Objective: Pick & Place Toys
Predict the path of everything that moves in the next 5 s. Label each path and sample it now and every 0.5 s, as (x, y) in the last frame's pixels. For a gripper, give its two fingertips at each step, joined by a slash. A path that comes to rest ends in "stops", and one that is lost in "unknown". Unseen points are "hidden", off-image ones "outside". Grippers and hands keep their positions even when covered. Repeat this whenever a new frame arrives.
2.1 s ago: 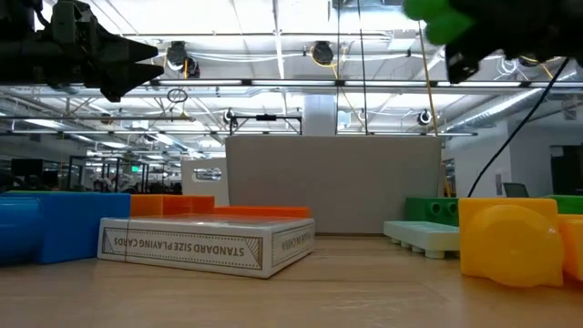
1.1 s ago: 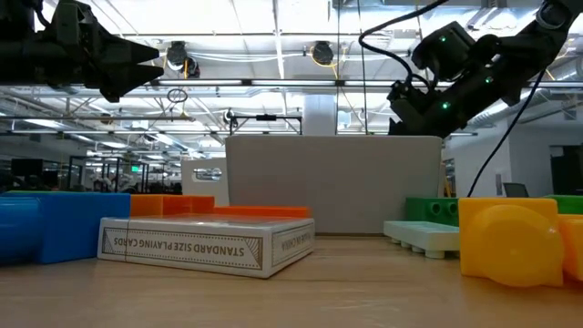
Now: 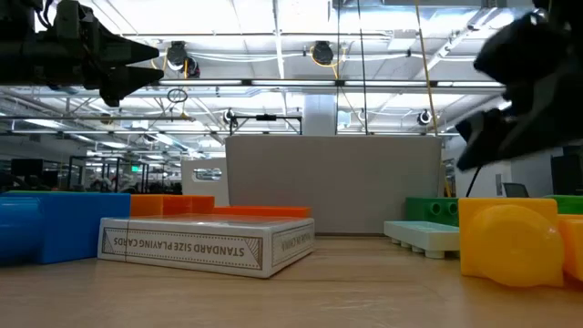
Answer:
dark green studded brick: (441, 215) (441, 215) (442, 215) (445, 216) (455, 169) (454, 99) (403, 29) (374, 125) hidden hidden hidden
robot's right gripper: (493, 145)/(461, 158) (501, 191)/(463, 199) (482, 215)/(450, 216) (473, 218)/(461, 218) (493, 194)/(478, 195) (486, 95)/(473, 103) (391, 39)/(389, 45) (391, 137)/(393, 140) (401, 153)/(403, 155) (399, 151)/(404, 155) (393, 119)/(391, 130)

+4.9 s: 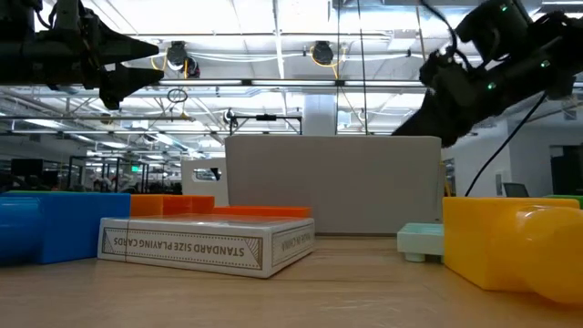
robot's right gripper: (393, 133)/(395, 141) (437, 64)/(414, 91) outside/(531, 15) outside outside outside outside outside outside (442, 1)/(426, 24) (362, 105)/(365, 108)

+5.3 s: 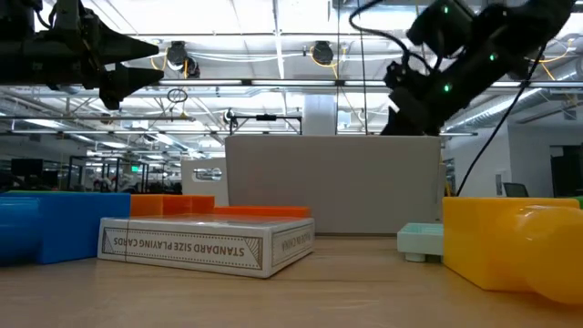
robot's right gripper: (374, 151)/(379, 153) (368, 146)/(376, 149) (437, 57)/(405, 83) (569, 187)/(497, 189) (480, 193)/(456, 189) (501, 189)/(481, 189) (497, 159)/(460, 169) (504, 154)/(486, 159) (513, 186)/(513, 186) (467, 156)/(465, 156) (492, 162)/(461, 164)

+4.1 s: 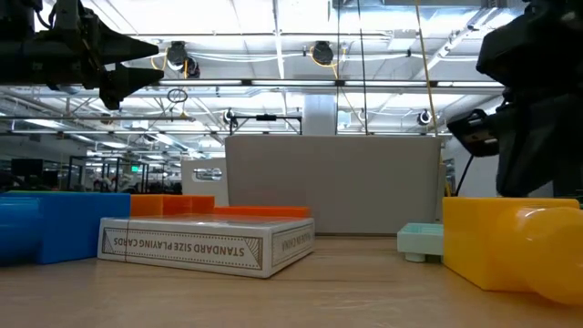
bright green toy block: hidden hidden hidden hidden hidden (499, 216) (471, 196) (424, 162) (377, 128) hidden hidden
robot's right gripper: (505, 180)/(505, 180) (474, 154)/(470, 154) (507, 182)/(469, 181) (515, 199)/(479, 199) (502, 212)/(476, 210) (499, 208)/(476, 205) (490, 174)/(468, 176) (442, 65)/(428, 76) (389, 129)/(392, 133) (390, 135)/(395, 141) (393, 124)/(393, 135)

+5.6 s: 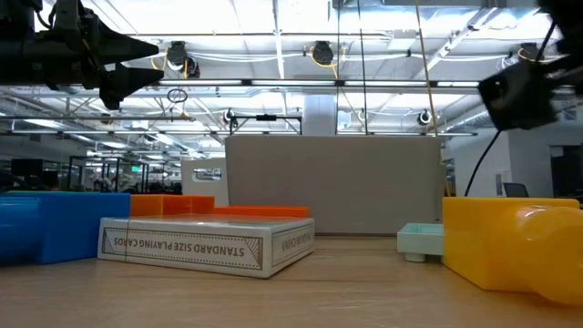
yellow toy block: hidden hidden hidden (581, 20) (378, 44) hidden hidden hidden hidden hidden hidden
robot's right gripper: outside/(509, 99) outside outside outside (380, 47)/(379, 56) (364, 155)/(368, 158) (352, 161)/(357, 165) (383, 69)/(371, 91) outside/(500, 69) outside/(555, 183) outside

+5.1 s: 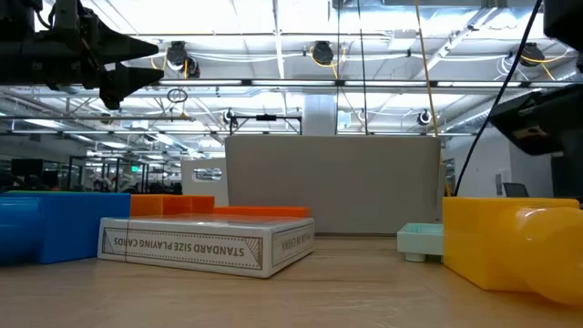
yellow toy block: hidden (567, 224) (565, 224) hidden hidden (548, 156) (432, 18) (372, 117) hidden hidden hidden
robot's right gripper: outside outside/(516, 166) outside/(512, 185) outside/(522, 200) outside/(522, 212) (579, 134)/(529, 141) (423, 8)/(411, 23) (371, 117)/(375, 120) (371, 157)/(376, 159) (366, 114)/(372, 125) outside

